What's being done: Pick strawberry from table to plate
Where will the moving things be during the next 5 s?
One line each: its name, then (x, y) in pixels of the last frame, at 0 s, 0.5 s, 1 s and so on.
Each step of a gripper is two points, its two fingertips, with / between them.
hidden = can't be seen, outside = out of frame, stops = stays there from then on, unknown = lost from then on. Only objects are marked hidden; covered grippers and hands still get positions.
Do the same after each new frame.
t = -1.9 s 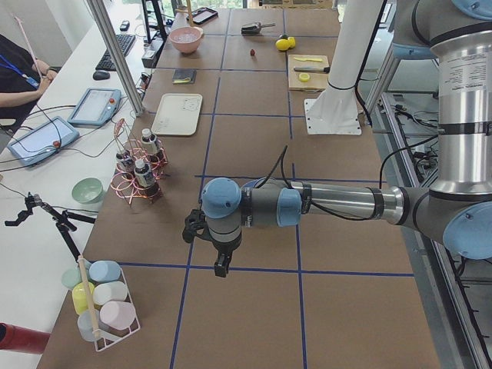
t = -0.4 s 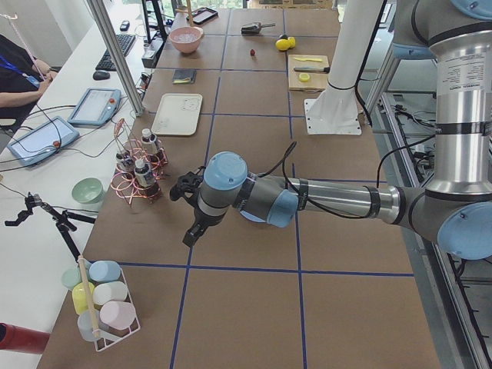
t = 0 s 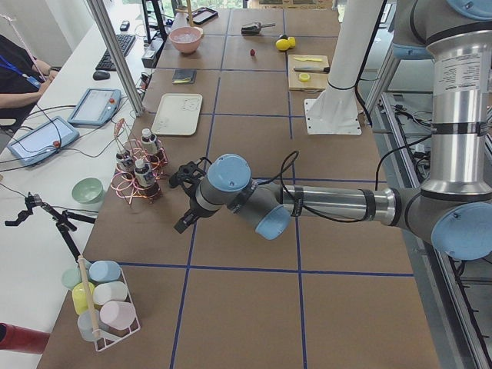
blue plate: (260, 200) (260, 200) (260, 200) (260, 200) (260, 198) (261, 196) (248, 163) (237, 128) (245, 119) (251, 111) (251, 111)
robot's left gripper: (182, 226)/(203, 207) (207, 217)/(225, 200) (232, 223)/(245, 205) (246, 229)/(251, 216) (253, 225)/(256, 216) (254, 213)/(254, 212) (238, 172)/(238, 172) (240, 131)/(240, 130) (251, 123)/(251, 123) (251, 125)/(251, 124) (249, 128)/(249, 122)

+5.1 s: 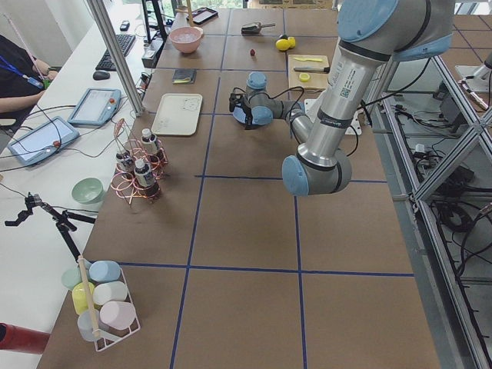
red strawberry: (252, 52) (252, 52) (252, 52) (252, 52) (252, 52) (252, 52) (252, 52) (252, 52) (252, 52) (250, 62) (247, 75)
robot's left gripper: (246, 130)/(247, 120) (212, 144)/(222, 131) (171, 195)/(189, 179) (204, 256)/(214, 230) (219, 260)/(226, 233) (218, 258)/(226, 231) (218, 258)/(225, 231) (217, 258)/(225, 231) (217, 257)/(225, 230) stops
robot's right gripper: (248, 5)/outside (246, 6)/outside (245, 11)/(241, 5) (246, 13)/(242, 8) (248, 26)/(245, 20) (248, 48)/(245, 41) (250, 55)/(248, 48) (253, 58)/(249, 51) (252, 57)/(251, 54) (249, 56)/(248, 53) (245, 70)/(245, 68)

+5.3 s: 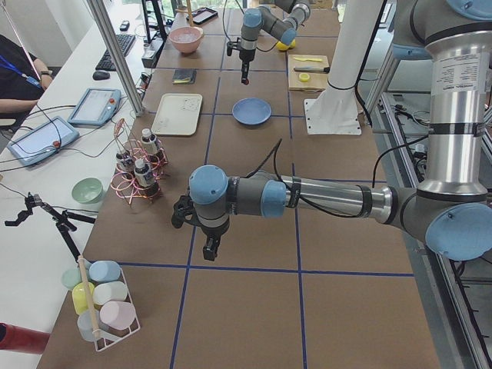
red strawberry: (245, 82) (249, 101) (251, 111) stops
robot's right gripper: (244, 87)/(244, 84) (247, 109)/(248, 105) (250, 114)/(251, 111) (248, 118)/(248, 114) (248, 117)/(250, 108) (240, 95)/(241, 84) (223, 56)/(221, 46) (230, 25)/(228, 15) (246, 9)/(244, 1) (253, 7)/(252, 0) (254, 7)/(252, 1)

